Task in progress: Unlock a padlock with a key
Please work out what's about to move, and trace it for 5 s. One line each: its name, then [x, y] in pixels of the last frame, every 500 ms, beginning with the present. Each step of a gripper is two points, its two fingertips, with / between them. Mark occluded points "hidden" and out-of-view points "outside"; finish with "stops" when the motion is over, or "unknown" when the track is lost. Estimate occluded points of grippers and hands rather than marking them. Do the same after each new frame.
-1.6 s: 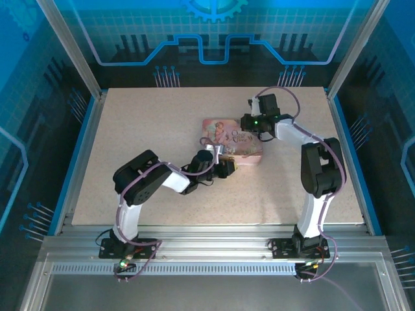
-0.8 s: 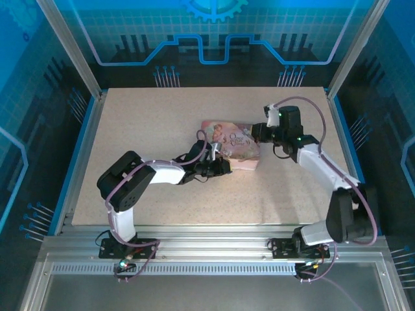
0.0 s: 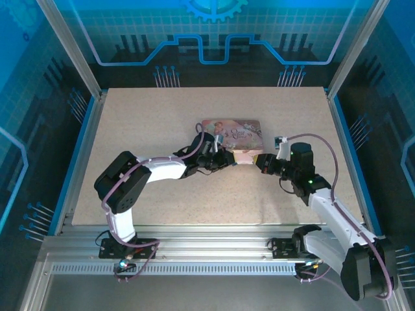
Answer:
small blue padlock: [233, 164] [235, 162] [236, 160] [237, 158] [237, 157] [238, 156] [238, 155] stops
robot's left gripper: [235, 157]/[236, 157] [236, 154]/[237, 153] [237, 153]/[238, 153] [238, 151]/[239, 151] [238, 150]/[239, 150] [238, 150]/[239, 150] [239, 148]/[240, 147] [239, 148]/[240, 147] [239, 148]/[241, 147] stops
robot's right gripper: [256, 156]/[256, 156] [255, 153]/[256, 153] [262, 154]/[262, 154] [252, 163]/[252, 163] [247, 162]/[247, 163] [245, 161]/[245, 161] [245, 159]/[245, 159] [246, 158]/[246, 159] [246, 158]/[246, 158] [246, 157]/[246, 157] [246, 155]/[246, 155]

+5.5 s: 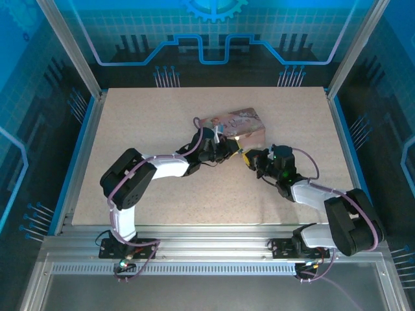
pink illustrated tin box: [233, 133] [232, 133] [230, 137] [227, 142] [226, 143] [226, 143] [226, 143] [226, 143] [225, 143] [224, 144] [223, 146]
small blue padlock: [240, 151] [239, 150] [236, 158] [231, 164] [230, 166] [230, 166] hidden hidden hidden [226, 172] [223, 176]
small metal key: hidden hidden [239, 161] [233, 169] [232, 170] hidden hidden hidden hidden [228, 177] [224, 181]
robot's left gripper: [241, 145]/[242, 144] [240, 145]/[241, 144] [235, 153]/[236, 153] [231, 158]/[232, 157] [230, 160]/[231, 159] [230, 160]/[232, 159] [230, 160]/[232, 159] [229, 160]/[231, 159] [229, 161]/[230, 161] [226, 166]/[227, 165] [220, 170]/[224, 168]
robot's right gripper: [244, 152]/[244, 152] [244, 151]/[244, 152] [250, 151]/[251, 155] [253, 163]/[256, 166] [240, 170]/[246, 170] [232, 169]/[239, 168] [229, 168]/[236, 166] [231, 168]/[231, 168] [228, 169]/[233, 168] [231, 171]/[236, 170] [230, 173]/[235, 172]

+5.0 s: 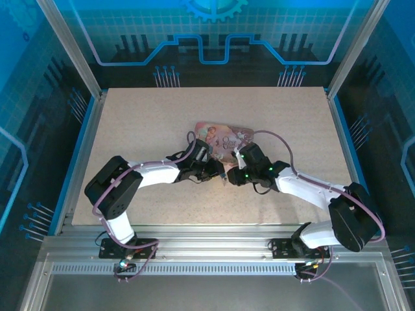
robot's left gripper: [220, 170]/[224, 168] [218, 169]/[224, 167] [211, 166]/[217, 164] [200, 167]/[209, 163] [195, 167]/[204, 163] [193, 167]/[202, 163] [193, 167]/[202, 162] [192, 169]/[201, 164] stops
robot's right gripper: [230, 173]/[235, 172] [229, 174]/[234, 173] [225, 180]/[231, 178] [217, 180]/[225, 177] [215, 178]/[223, 176] [217, 176]/[219, 176] [219, 176]/[220, 176] [218, 178]/[223, 176] [217, 178]/[223, 175] [220, 177]/[221, 176] [224, 176]/[224, 176]

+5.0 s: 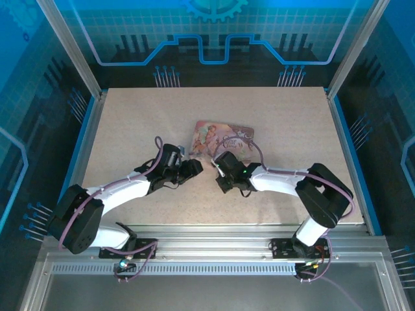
robot's right gripper: [223, 176]/[224, 176] [226, 174]/[226, 174] [226, 171]/[226, 171] [223, 168]/[223, 167] [218, 169]/[222, 165] [216, 176]/[223, 170] [217, 178]/[224, 174] [220, 174]/[220, 174] [223, 174]/[223, 173] [222, 175]/[225, 172] [217, 173]/[223, 169]

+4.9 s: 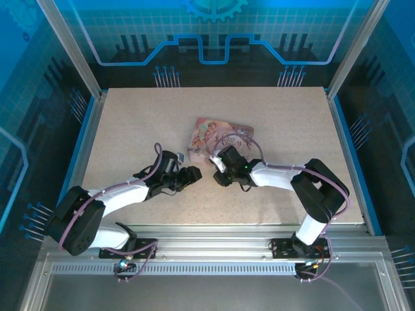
robot's left gripper: [192, 178]/[201, 173] [191, 177]/[200, 172] [190, 178]/[199, 173] [190, 179]/[199, 174] [189, 179]/[199, 174] [188, 178]/[198, 173] [185, 176]/[196, 171] [194, 173]/[207, 169] [199, 174]/[212, 170] [198, 171]/[211, 168] [183, 168]/[200, 163]
robot's right gripper: [217, 174]/[223, 169] [218, 172]/[220, 171] [221, 171]/[221, 171] [219, 171]/[219, 170] [215, 168]/[215, 168] [214, 167]/[214, 167] [225, 161]/[226, 160] [266, 151]/[267, 151] [274, 162]/[274, 162] [270, 164]/[275, 167] [271, 154]/[291, 163]

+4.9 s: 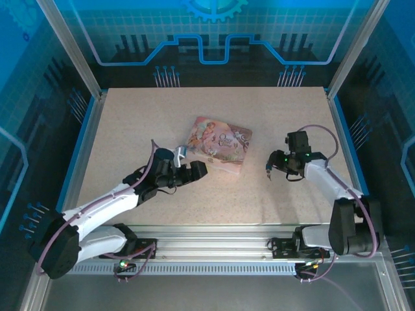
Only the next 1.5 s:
robot's left gripper: [194, 171]/[207, 166] [161, 153]/[183, 149] [127, 140]/[151, 137] [130, 144]/[152, 142]
robot's right gripper: [273, 159]/[282, 163] [276, 149]/[298, 157] [285, 142]/[309, 146] [273, 144]/[297, 143]

